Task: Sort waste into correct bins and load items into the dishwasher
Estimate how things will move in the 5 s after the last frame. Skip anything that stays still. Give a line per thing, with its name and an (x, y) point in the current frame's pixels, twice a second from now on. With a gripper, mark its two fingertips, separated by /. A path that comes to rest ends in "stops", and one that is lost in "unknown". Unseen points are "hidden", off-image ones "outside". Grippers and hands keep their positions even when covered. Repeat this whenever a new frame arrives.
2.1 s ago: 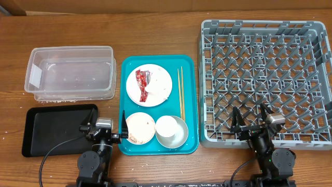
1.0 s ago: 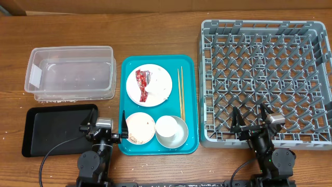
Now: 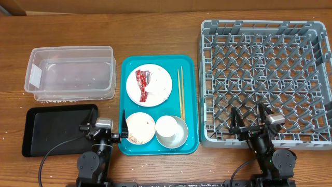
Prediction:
white cup: (167, 126) (167, 126) (167, 126) (167, 126) (165, 118) (164, 102) (163, 96) (167, 108) (174, 128) (178, 135) (175, 137)
robot's left gripper: (94, 108)/(123, 110) (111, 105)/(139, 120) (118, 89)/(144, 98) (148, 118)/(171, 122) (159, 123)/(159, 123) (146, 97)/(146, 97) (152, 96)/(152, 96) (152, 94)/(152, 94) (152, 94)/(152, 94) (150, 98)/(153, 97) (151, 115)/(164, 117)
robot's right gripper: (233, 108)/(258, 103) (233, 113)/(257, 103) (228, 84)/(251, 84) (219, 90)/(238, 91) (218, 90)/(237, 92) (196, 96)/(210, 88) (174, 101)/(181, 89) (166, 117)/(169, 99) (165, 113)/(168, 94) (170, 106)/(175, 90) (191, 86)/(203, 82)

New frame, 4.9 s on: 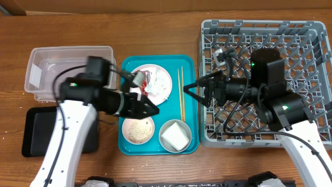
white cup: (175, 137) (175, 137) (175, 138) (169, 112) (168, 98) (168, 96) (175, 97) (196, 97) (211, 101) (215, 109) (219, 115)
robot's left gripper: (149, 112)/(159, 112) (163, 122)/(174, 125) (172, 133)/(174, 134) (168, 112)/(168, 112) (159, 94)/(159, 94) (159, 92)/(159, 92) (159, 92)/(159, 92) (159, 93)/(157, 91) (155, 100)/(159, 97) (153, 103)/(159, 101) (137, 110)/(153, 107)
robot's right gripper: (186, 89)/(197, 82) (192, 91)/(206, 89) (192, 91)/(206, 88) (192, 91)/(205, 87) (179, 94)/(194, 87) (172, 102)/(181, 94) (169, 105)/(177, 96) (174, 100)/(181, 95) (225, 103)/(240, 108) (215, 101)/(237, 106) (218, 67)/(245, 73)

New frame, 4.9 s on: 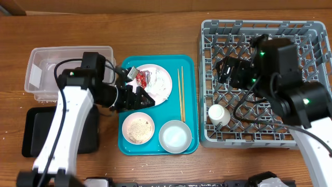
small pink bowl: (138, 128) (138, 128) (135, 127) (109, 117) (96, 116) (80, 116) (71, 117) (73, 121) (72, 115) (74, 114) (76, 113)
rice: (139, 130) (139, 130) (136, 130) (109, 120) (90, 127) (82, 132) (79, 134) stops
robot's left gripper: (141, 106)/(154, 104) (143, 115)/(154, 112) (150, 123)/(150, 123) (126, 111)/(126, 111) (98, 107)/(98, 107) (77, 108)/(77, 108) (68, 112)/(68, 112) (72, 115)/(72, 114) (73, 108)/(73, 108) (73, 107)/(73, 107) (77, 108)/(77, 108)
robot's right gripper: (218, 66)/(246, 72) (215, 74)/(242, 80) (214, 75)/(241, 81) stops

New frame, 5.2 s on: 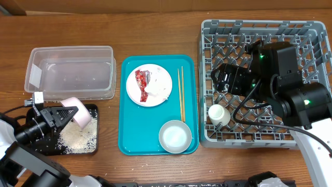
small pink bowl: (77, 112) (105, 108) (130, 126) (136, 132) stops
crumpled white napkin: (157, 85) (157, 85) (157, 85) (157, 85) hidden (138, 69) (88, 81) (87, 81) (87, 81) (87, 81) hidden
red wrapper: (143, 85) (143, 85) (143, 85) (143, 85) (143, 85) (143, 85) (143, 85) (143, 85) (133, 75) (91, 71) hidden
robot's left gripper: (78, 108)/(78, 108) (108, 105)/(108, 105) (147, 125)/(147, 125) (138, 95)/(161, 91) (154, 91)/(161, 92) (125, 69)/(125, 69) (91, 75)/(111, 68) (135, 86)/(149, 86) (136, 80)/(136, 80) (76, 78)/(101, 69) (88, 84)/(119, 78)

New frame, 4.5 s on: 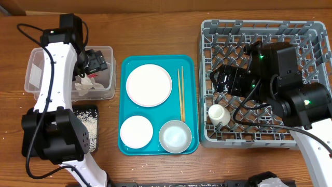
small pink bowl: (136, 132) (136, 132) (136, 132) (136, 132) (136, 132) (136, 132) (136, 132) (136, 132) (136, 132) (136, 132) (153, 111)
robot's left gripper: (77, 79)/(102, 69) (90, 85)/(121, 80) (104, 90)/(136, 88) (106, 67)/(137, 76) (102, 100)/(132, 110) (99, 107)/(127, 114) stops
robot's right gripper: (212, 76)/(238, 82) (213, 76)/(239, 81) (213, 76)/(239, 81) (213, 76)/(239, 81) (213, 76)/(239, 81) (213, 76)/(239, 81) (213, 76)/(239, 81) (201, 77)/(227, 80) (152, 117)/(168, 112) (148, 129)/(155, 128) (161, 108)/(161, 108)

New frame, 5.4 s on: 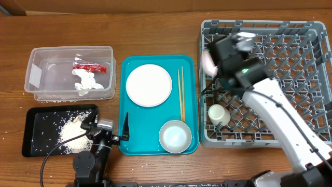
small pink bowl: (212, 61) (307, 49) (284, 64) (257, 74) (251, 80) stops
pale pink plate: (149, 85) (149, 85) (149, 85) (149, 85) (149, 85) (149, 85) (149, 85) (155, 77) (172, 55) (247, 17) (232, 31)
robot's right gripper: (243, 63)/(243, 63) (312, 64)/(312, 64) (286, 75)/(286, 75) (260, 84)/(271, 86) (176, 80)/(192, 81) (168, 100)/(180, 102) (163, 91)/(177, 92) (168, 92)/(170, 93) (193, 65)/(193, 65) (270, 39)/(270, 39) (251, 54)/(251, 54)

